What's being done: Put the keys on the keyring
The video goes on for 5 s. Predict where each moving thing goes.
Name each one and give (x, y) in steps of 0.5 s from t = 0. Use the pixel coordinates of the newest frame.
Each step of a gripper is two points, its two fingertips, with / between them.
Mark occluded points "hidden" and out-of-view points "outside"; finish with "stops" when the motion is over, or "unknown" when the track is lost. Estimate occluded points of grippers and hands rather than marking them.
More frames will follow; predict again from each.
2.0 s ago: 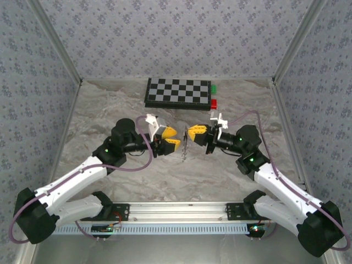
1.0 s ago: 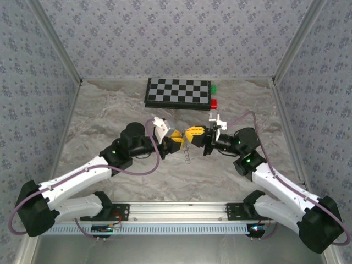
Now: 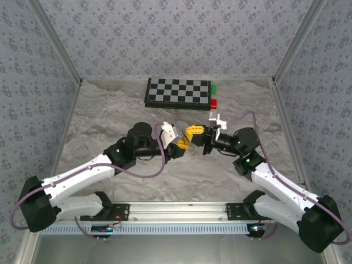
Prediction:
metal keyring plate with small rings: (189, 144) (187, 145) (186, 143) (187, 144) (185, 144) (185, 144) (185, 145) (184, 147) (183, 150) stops
key with black tag: (184, 140) (184, 137) (183, 138) (183, 139) (183, 140) (182, 140) (181, 142) (180, 144) (180, 146) stops
robot's left gripper: (188, 143)/(189, 147) (176, 135)/(179, 141) (178, 128)/(181, 133) (181, 128)/(182, 131) (181, 129)/(183, 133) (183, 132)/(183, 132) (183, 133)/(183, 133) (180, 137)/(180, 137) (181, 140)/(181, 140) stops
robot's right gripper: (186, 131)/(186, 131) (187, 131)/(187, 131) (186, 132)/(186, 132) (186, 132)/(186, 132) (185, 132)/(185, 132) (184, 133)/(184, 133) (186, 135)/(187, 131) (187, 136)/(189, 131) (185, 140)/(186, 137) (184, 142)/(184, 140) (183, 142)/(183, 142)

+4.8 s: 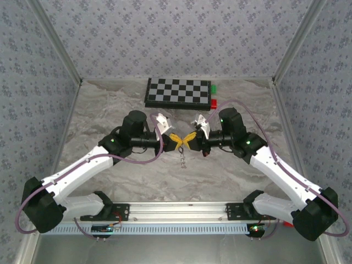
metal keyring plate with small rings: (183, 152) (181, 151) (182, 147) (184, 143) (186, 141) (187, 139) (186, 141) (189, 143) (187, 144) (185, 144) (188, 147)
key with black tag: (180, 149) (180, 148) (181, 144) (183, 139) (185, 135) (185, 135) (184, 136) (184, 136) (183, 134) (180, 133) (180, 133)
robot's left gripper: (182, 142)/(182, 142) (181, 140)/(182, 142) (173, 131)/(176, 138) (176, 131)/(180, 138) (180, 131)/(185, 138) (182, 133)/(186, 140) (182, 133)/(186, 141) (185, 135)/(188, 142) (186, 138)/(186, 139) (183, 137)/(183, 138) (183, 136)/(183, 136)
robot's right gripper: (183, 142)/(184, 142) (183, 141)/(183, 141) (189, 132)/(189, 132) (191, 127)/(191, 127) (190, 128)/(190, 128) (189, 129)/(189, 129) (189, 130)/(189, 130) (188, 131)/(188, 131) (188, 131)/(188, 131) (189, 131)/(189, 131) (188, 134)/(188, 134)

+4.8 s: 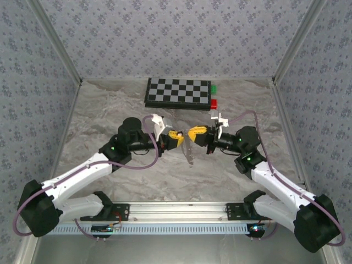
metal keyring plate with small rings: (188, 147) (188, 146) (188, 145) (183, 138) (192, 137) (208, 125) (214, 127) (213, 130) (210, 133) (206, 136) (202, 137)
key with black tag: (180, 133) (179, 134) (179, 135) (180, 131) (190, 124) hidden hidden hidden hidden hidden hidden
robot's left gripper: (183, 137)/(183, 137) (184, 137)/(184, 138) (180, 138)/(180, 138) (181, 135)/(181, 135) (189, 128)/(189, 128) (206, 115)/(206, 115) (215, 120)/(215, 120) (210, 125)/(210, 125) (198, 130)/(198, 130) (186, 142)/(186, 142) (181, 143)/(181, 143)
robot's right gripper: (189, 132)/(189, 132) (187, 135)/(187, 135) (187, 138)/(187, 138) (188, 143)/(192, 135) (201, 145)/(215, 132) (220, 140)/(240, 136) (226, 139)/(246, 138) stops

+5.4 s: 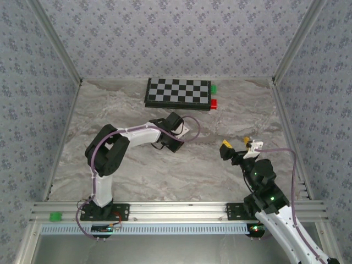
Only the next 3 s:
robot's left gripper: (177, 146)/(177, 146) (174, 145)/(177, 147) (165, 138)/(174, 144) (126, 120)/(148, 122) (91, 124)/(112, 117) (85, 131)/(104, 125) (93, 130)/(112, 126)
robot's right gripper: (224, 141)/(243, 139) (224, 140)/(243, 139) (223, 140)/(243, 138) (221, 139)/(240, 138) (233, 134)/(254, 136) (239, 131)/(259, 133) (239, 131)/(258, 133)

